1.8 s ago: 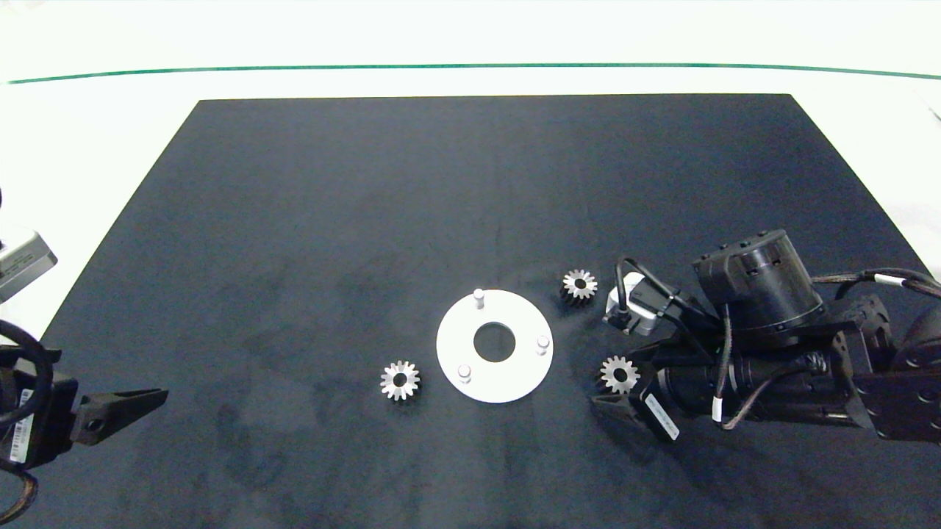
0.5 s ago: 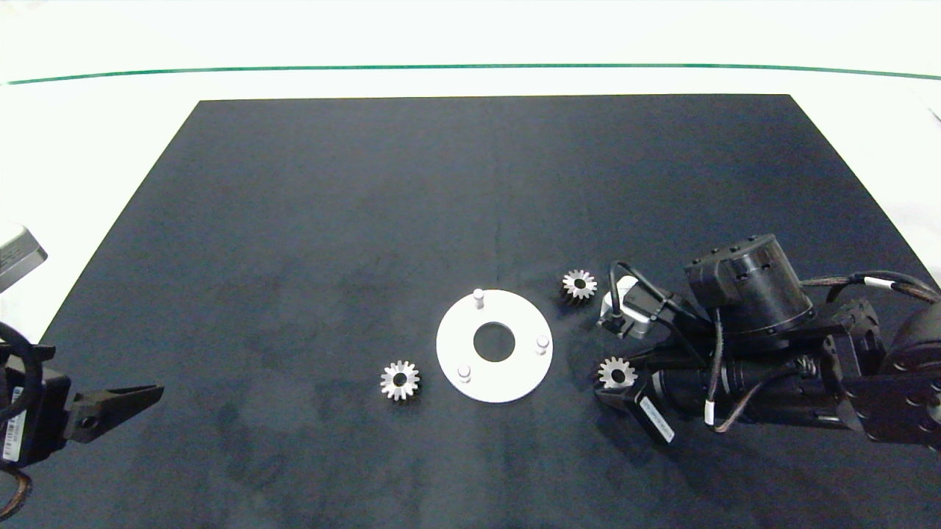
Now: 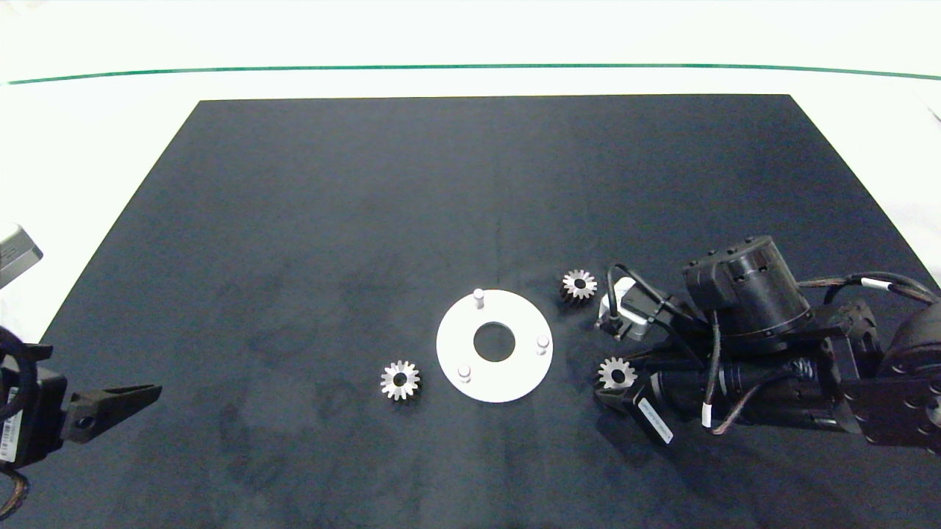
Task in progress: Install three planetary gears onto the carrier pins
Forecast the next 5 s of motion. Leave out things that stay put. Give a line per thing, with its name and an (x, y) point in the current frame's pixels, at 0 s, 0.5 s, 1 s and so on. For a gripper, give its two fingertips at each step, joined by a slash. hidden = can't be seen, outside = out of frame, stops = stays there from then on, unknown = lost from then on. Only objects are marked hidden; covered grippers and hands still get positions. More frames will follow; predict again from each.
robot's right gripper: (610, 382)/(617, 374) (618, 377)/(621, 373) (617, 362)/(620, 358) (593, 390)/(645, 323) (614, 403)/(665, 332) (610, 382)/(660, 312) (599, 409)/(646, 339) (593, 419)/(638, 351) (593, 412)/(639, 348) (600, 406)/(640, 351) (602, 398)/(636, 354)

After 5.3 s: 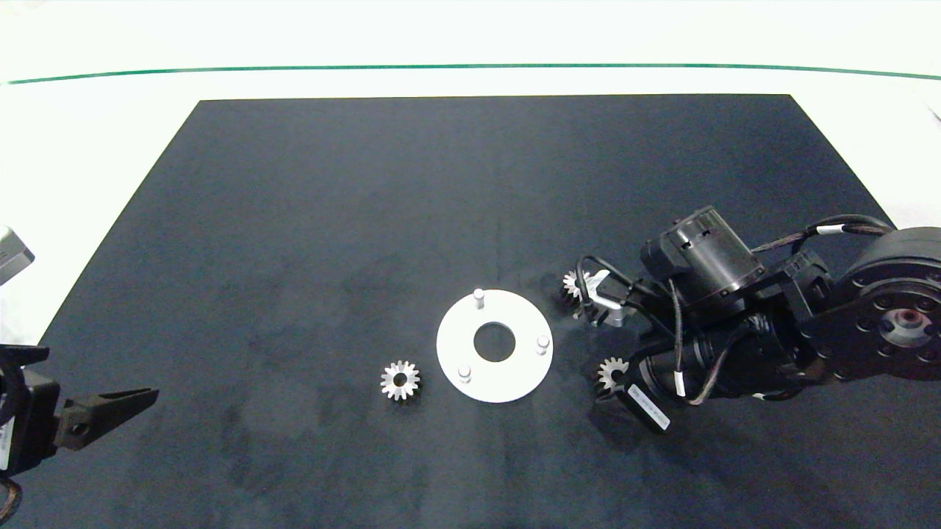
small silver gear: (616, 378) (616, 378) (616, 378) (613, 374) (605, 362) (597, 351) (579, 334) (561, 329) (552, 333) (548, 337) (544, 336)
robot's right gripper: (605, 395)/(633, 357) (608, 392)/(630, 363) (611, 390)/(625, 371) (614, 385)/(621, 375) (614, 379)/(619, 372) (607, 364)/(612, 357) (581, 335)/(586, 328) (560, 333)/(566, 326) (553, 338)/(559, 331) (549, 341)/(555, 334) (544, 336)/(550, 329)

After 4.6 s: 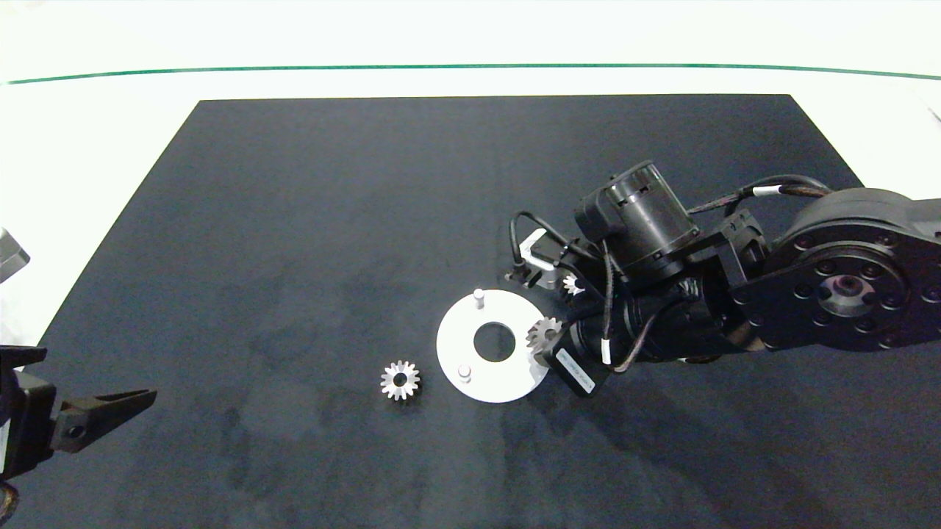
robot's right gripper: (549, 342)/(555, 335) (543, 337)/(549, 330) (519, 371)/(570, 309) (526, 374)/(577, 311) (555, 329)/(613, 277) (558, 288)/(619, 248) (549, 299)/(607, 260) (555, 299)/(613, 262) (559, 295)/(609, 263) (563, 292)/(603, 267) (568, 293)/(600, 273)

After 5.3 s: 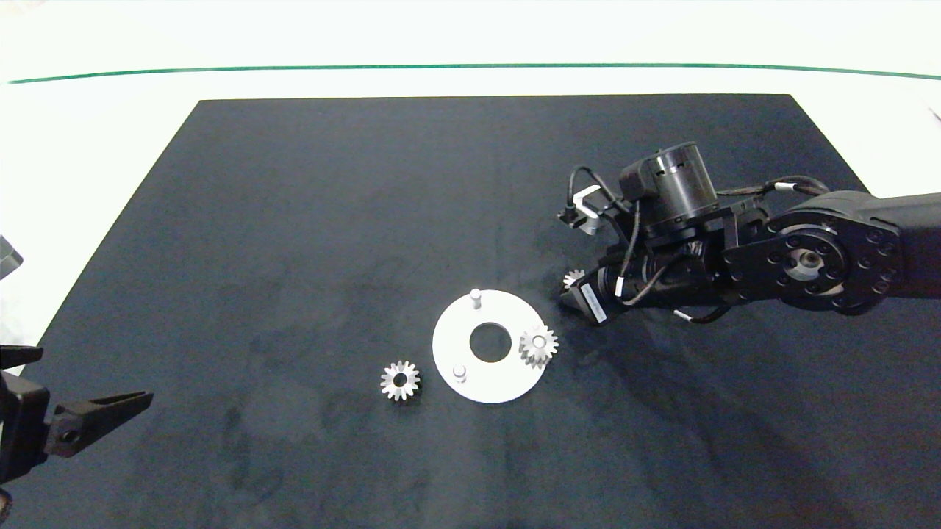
small silver gear: (579, 285) (581, 284) (581, 284) (582, 285) (571, 277) (567, 254) (553, 241) (540, 254) (526, 254) (504, 275) (490, 272)
robot's left gripper: (33, 356)/(145, 397) (33, 356)/(145, 397) (33, 356)/(145, 397) (33, 357)/(145, 397) (32, 357)/(144, 398) (29, 356)/(142, 398) (23, 354)/(137, 396) (18, 353)/(134, 396) stops
robot's right gripper: (570, 291)/(597, 274) (575, 289)/(593, 277) (578, 290)/(587, 284) (582, 287)/(588, 283) (571, 281)/(578, 276) (566, 259)/(573, 254) (552, 243)/(559, 239) (541, 256)/(548, 251) (526, 258)/(533, 253) (505, 279)/(512, 273) (489, 276)/(496, 270)

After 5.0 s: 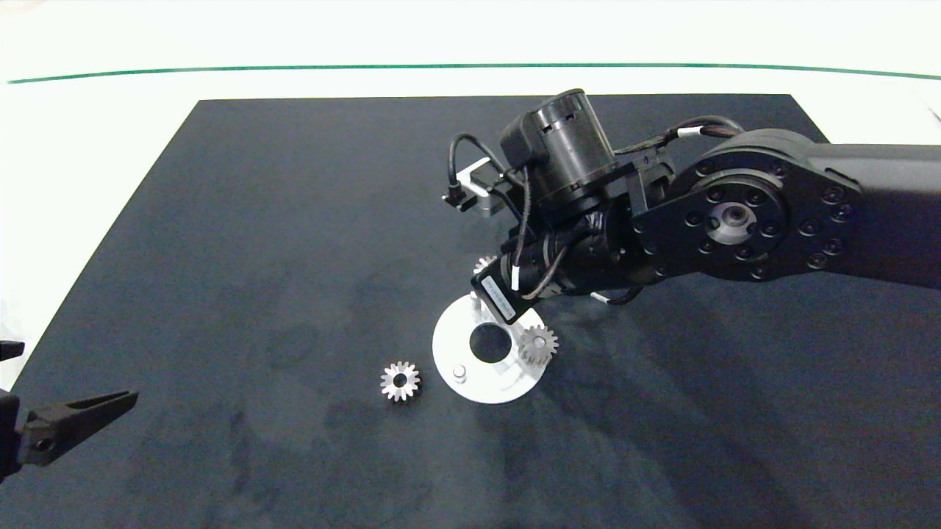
small silver gear: (490, 272) (481, 279) (479, 282) (478, 285) (476, 287) (474, 285) (472, 284) (471, 289) (474, 293) hidden hidden
robot's right gripper: (489, 276)/(496, 270) (481, 281)/(488, 276) (480, 286)/(487, 281) (478, 287)/(485, 282) (476, 291)/(483, 285) (475, 287)/(481, 282) (471, 287)/(478, 281) (470, 292)/(477, 286) (447, 318)/(505, 269) (448, 317)/(507, 267) (475, 292)/(540, 242)

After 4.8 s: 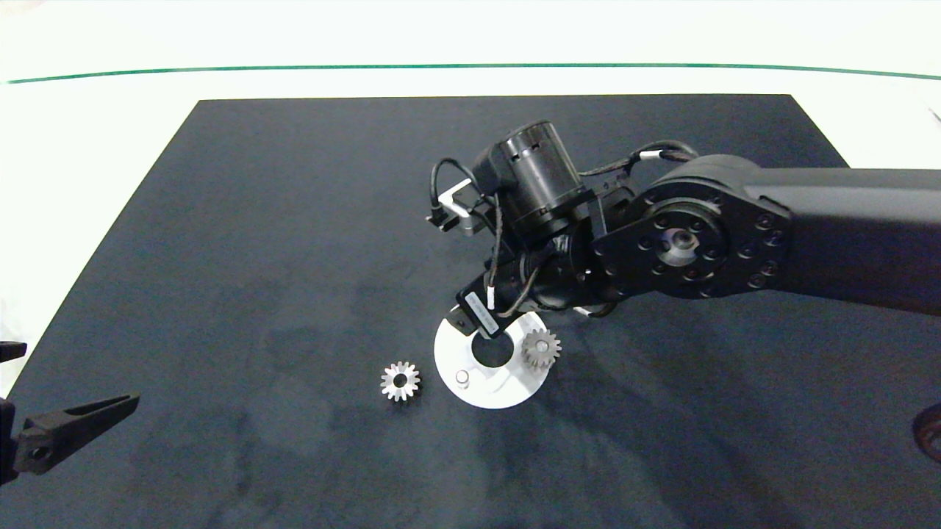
robot's left gripper: (16, 354)/(132, 401) (24, 350)/(135, 409) (84, 348)/(179, 415) (182, 347)/(267, 397) (228, 385)/(306, 443) (273, 388)/(346, 447) (317, 379)/(388, 439) (344, 363)/(412, 427) (362, 360)/(425, 428) (378, 352)/(441, 416) (385, 347)/(447, 410)
robot's right gripper: (453, 311)/(513, 261) (538, 275)/(615, 228) (654, 300)/(748, 260) (738, 278)/(846, 243) (734, 281)/(840, 246) (734, 280)/(840, 245) (735, 278)/(842, 243) (742, 276)/(850, 240) (745, 275)/(854, 238) (750, 273)/(860, 236) (751, 272)/(861, 235)

